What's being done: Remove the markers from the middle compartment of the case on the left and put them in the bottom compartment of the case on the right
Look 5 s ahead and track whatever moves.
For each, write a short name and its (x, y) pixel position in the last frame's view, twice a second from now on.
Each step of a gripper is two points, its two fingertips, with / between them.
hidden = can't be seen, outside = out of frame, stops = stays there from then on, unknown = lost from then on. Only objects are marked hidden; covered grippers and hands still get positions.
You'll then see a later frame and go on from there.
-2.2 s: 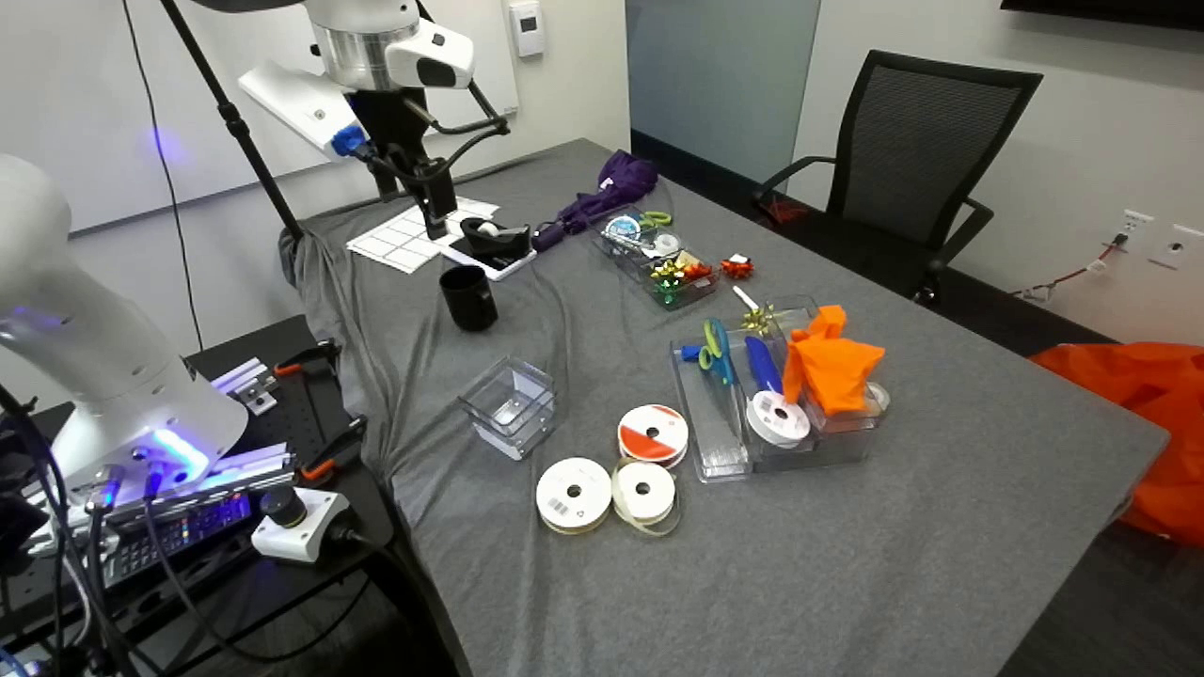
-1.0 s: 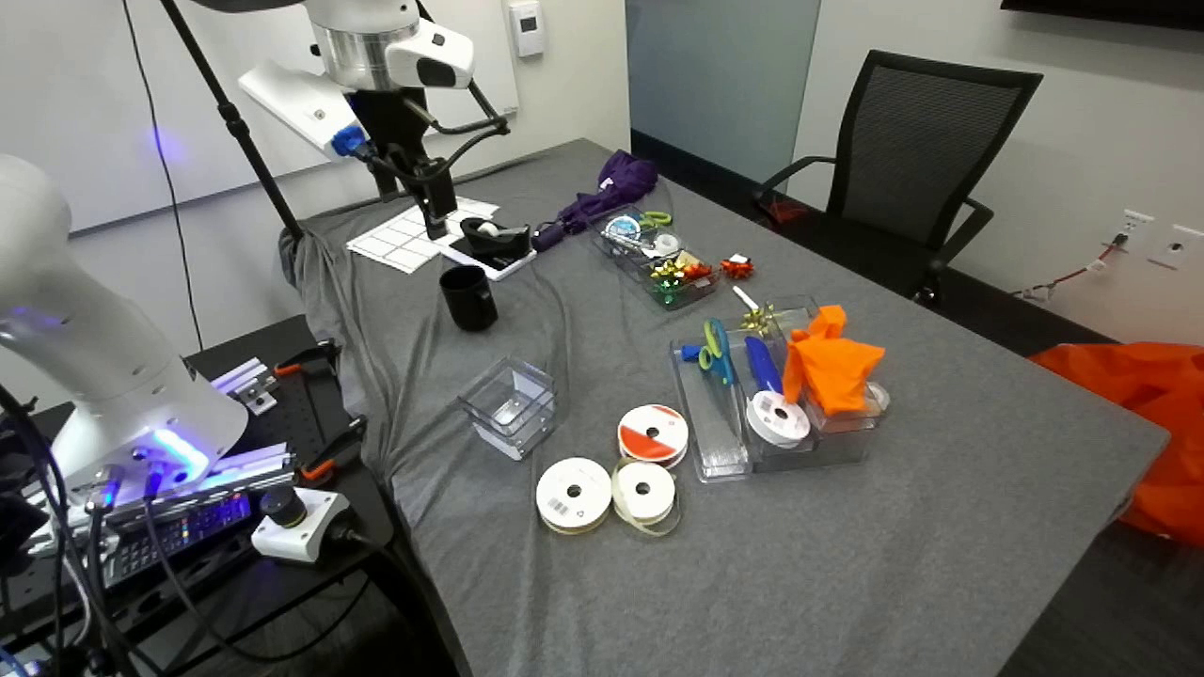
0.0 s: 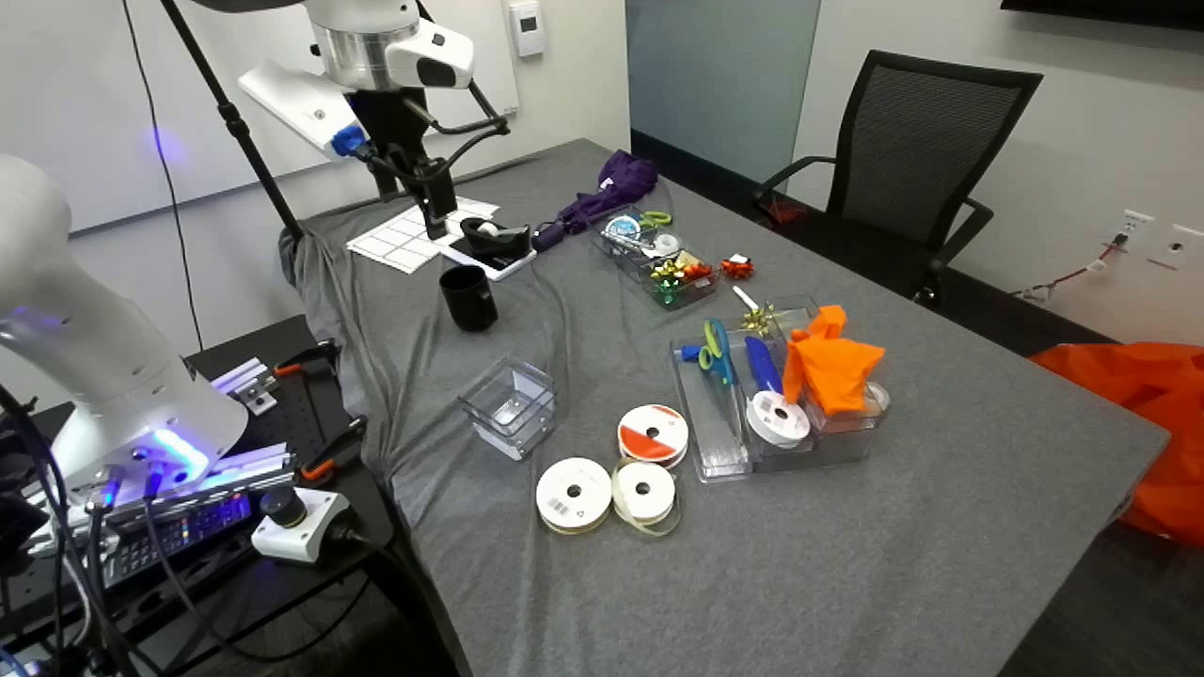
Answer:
gripper: (439, 234)/(394, 201) (447, 216)/(406, 181) (512, 174)/(479, 135) (570, 157)/(555, 112) (588, 157)/(596, 114) (601, 159)/(616, 119) (601, 177)/(617, 144) (603, 207)/(618, 182) (611, 227)/(626, 208) (619, 243)/(632, 224) (618, 247)/(631, 228)

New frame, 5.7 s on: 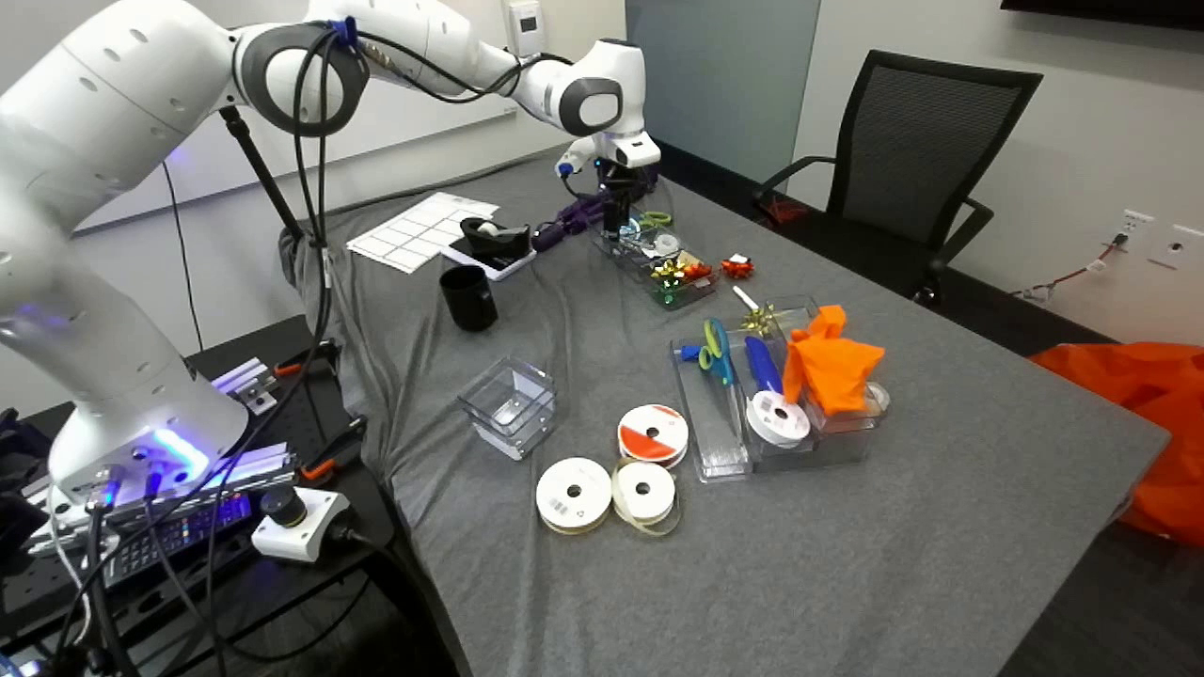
gray marker with blue cap: (630, 244) (630, 244) (634, 244) (638, 243) (638, 241) (638, 239) (637, 239) (635, 241) (632, 241) (616, 224) (606, 231)
gripper: (616, 246)/(624, 226) (612, 251)/(617, 232) (611, 250)/(613, 241) (613, 247)/(614, 243) (613, 246)/(614, 241) (614, 239)/(614, 235) (611, 242)/(612, 237) (609, 241)/(609, 236) (601, 237)/(601, 233) (584, 220)/(584, 216) (572, 227)/(572, 223)

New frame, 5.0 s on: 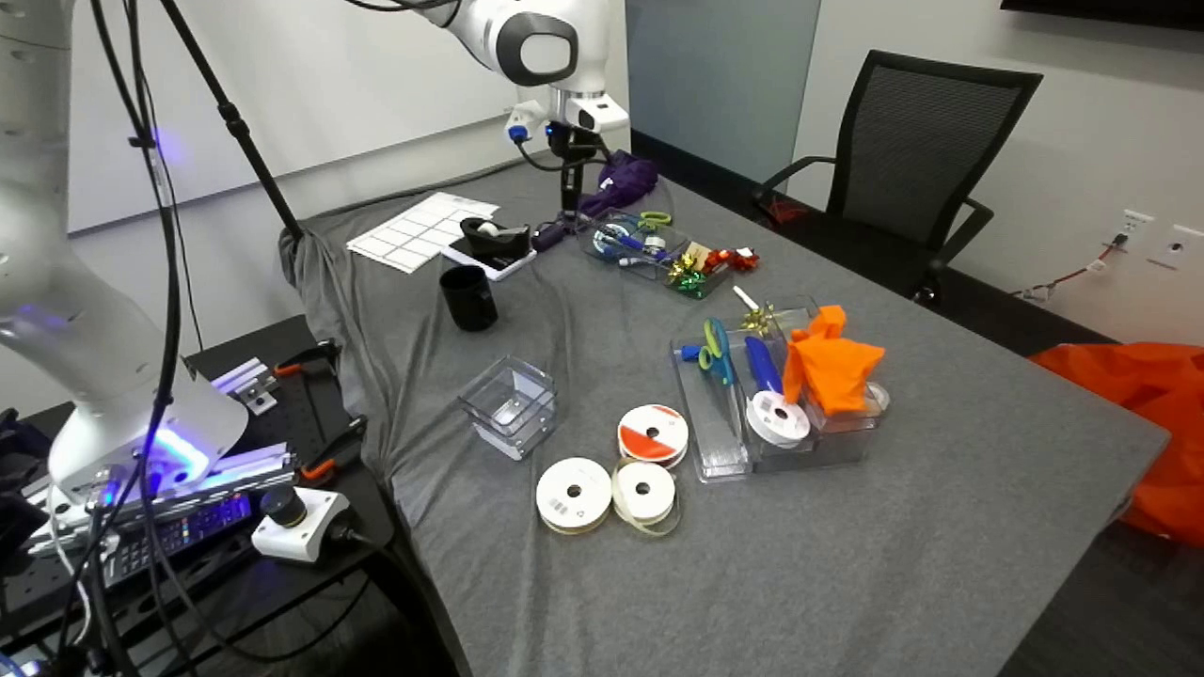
gray marker with blue cap: (606, 231) (600, 242) (598, 244) (622, 269) (645, 292) (661, 310) (666, 306) (670, 285) (671, 287) (686, 309) (684, 333)
gripper: (572, 227)/(572, 223) (563, 239)/(563, 236) (562, 239)/(563, 235) (586, 253)/(590, 247) (614, 265)/(620, 259) (639, 277)/(647, 273) (645, 273)/(653, 270) (645, 248)/(653, 245) (645, 249)/(653, 246) (668, 264)/(678, 262) (674, 296)/(684, 295)

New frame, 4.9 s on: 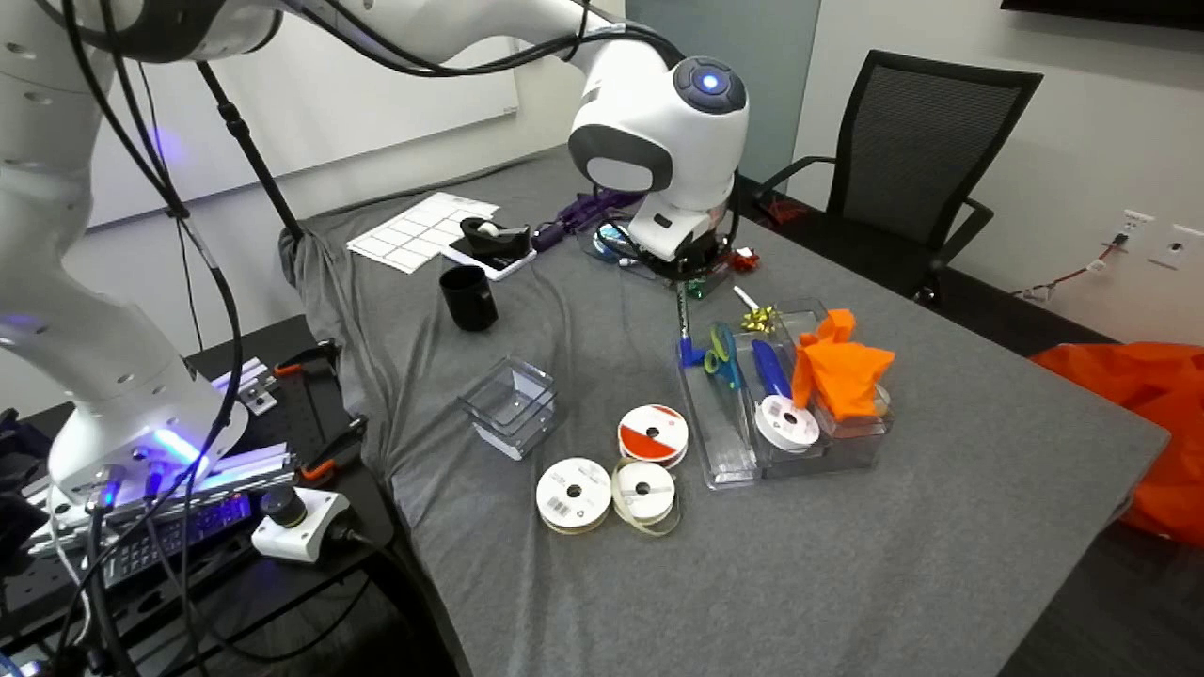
gray marker with blue cap: (683, 323) (689, 360) (700, 381) (714, 395) (722, 406) stops
gripper: (674, 285)/(684, 284) (677, 326)/(688, 325) (681, 336)/(691, 334) (695, 336)/(705, 334) (708, 367)/(718, 365) (701, 377)/(734, 369) (689, 369)/(740, 356) (664, 318)/(713, 303) (637, 291)/(678, 269) (634, 288)/(673, 265) (622, 260)/(650, 234)

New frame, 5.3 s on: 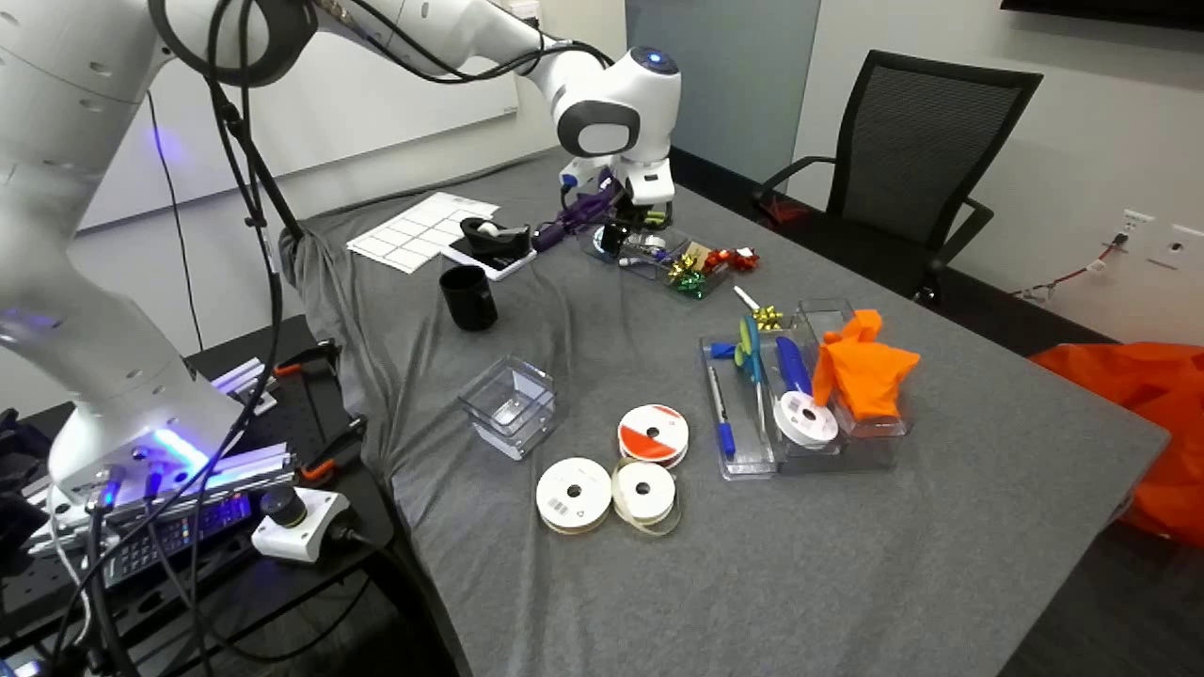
gripper: (615, 262)/(636, 235) (615, 271)/(628, 245) (604, 272)/(615, 249) (591, 254)/(597, 236) (599, 243)/(604, 225) (599, 246)/(604, 229) (604, 247)/(608, 229) (605, 253)/(607, 242) (607, 247)/(607, 243) (608, 242)/(608, 239) (613, 224)/(614, 220)

